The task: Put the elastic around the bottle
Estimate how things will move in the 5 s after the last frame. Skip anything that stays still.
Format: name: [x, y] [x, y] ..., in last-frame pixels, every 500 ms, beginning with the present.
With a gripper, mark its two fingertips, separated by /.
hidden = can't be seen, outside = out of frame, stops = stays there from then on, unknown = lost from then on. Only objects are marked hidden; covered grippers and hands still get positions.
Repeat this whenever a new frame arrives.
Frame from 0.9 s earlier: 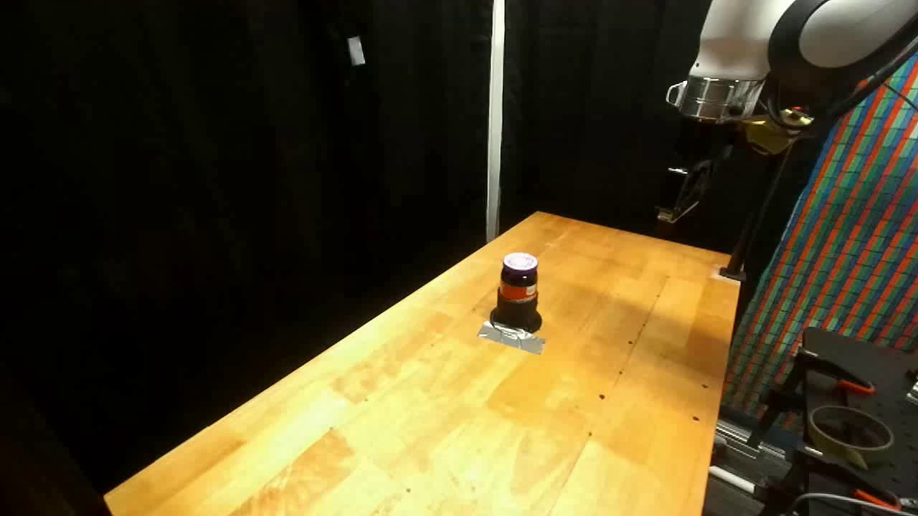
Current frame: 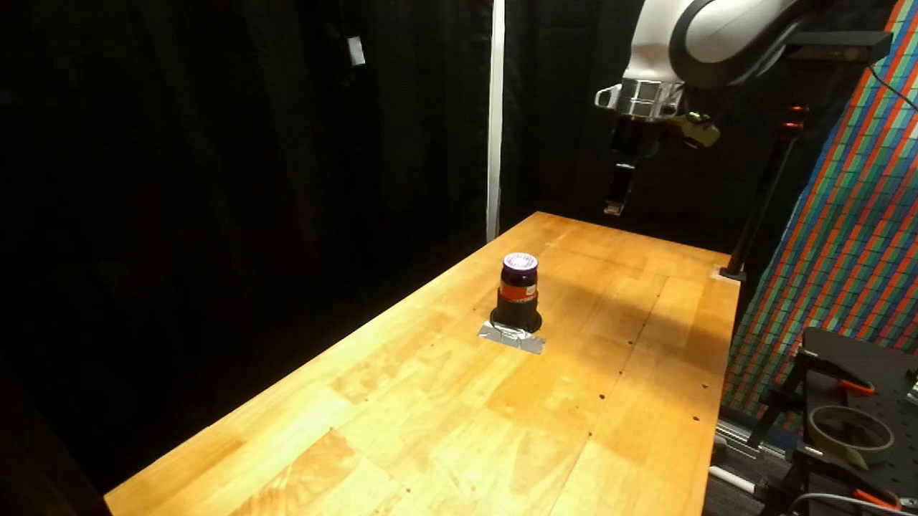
thin elastic band: [611, 216] [562, 238] [512, 259] [507, 270] [510, 275] [515, 277] [516, 278] [520, 278] stops
gripper: [617, 209]/[611, 224] [555, 230]/[548, 242] [524, 250]/[510, 262] [513, 261]/[499, 278] [523, 265]/[511, 284] [538, 272]/[527, 291] [538, 269]/[527, 289] [552, 269]/[540, 290] [555, 280]/[547, 297] [555, 294]/[554, 298] [555, 287]/[554, 291]

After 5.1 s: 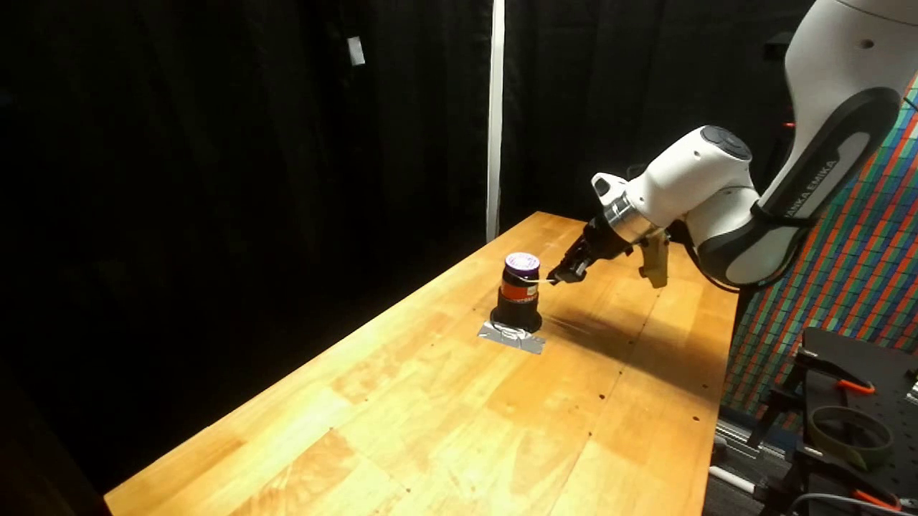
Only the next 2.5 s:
gripper: [551, 280]/[550, 284] [554, 292]/[552, 296] [539, 287]/[537, 290] [551, 274]/[548, 277] [557, 242]/[554, 245] [572, 194]/[568, 198]

